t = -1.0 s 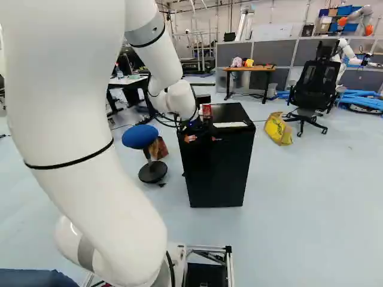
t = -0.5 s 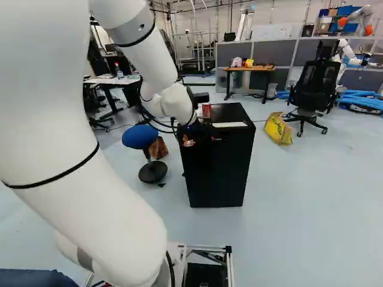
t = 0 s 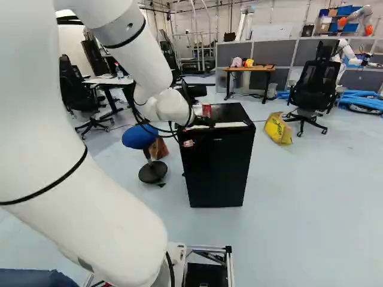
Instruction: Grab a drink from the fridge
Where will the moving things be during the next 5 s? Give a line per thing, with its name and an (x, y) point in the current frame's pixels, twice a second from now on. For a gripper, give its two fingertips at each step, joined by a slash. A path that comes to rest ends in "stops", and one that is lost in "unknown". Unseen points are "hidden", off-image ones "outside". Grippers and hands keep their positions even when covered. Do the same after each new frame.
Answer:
black robot gripper: (200, 120)/(215, 123) (202, 113)/(215, 115) (203, 108)/(216, 109) (204, 106)/(217, 107) (205, 105)/(219, 106) (207, 106)/(221, 107) (207, 107)/(222, 107) (206, 108)/(218, 109) (205, 109)/(215, 110) (205, 106)/(214, 108) (205, 103)/(214, 105)

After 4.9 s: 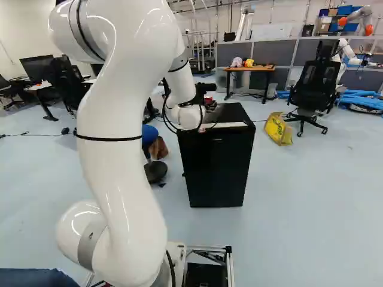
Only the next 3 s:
red drink can: (208, 104) (205, 105) (202, 106) (194, 111) (185, 120) (180, 129) (176, 137)
black robot gripper: (205, 103)/(215, 105) (202, 104)/(212, 105) (198, 105)/(209, 106) (190, 111)/(200, 112) (181, 119)/(192, 120) (175, 128)/(187, 128) (171, 136)/(183, 136)

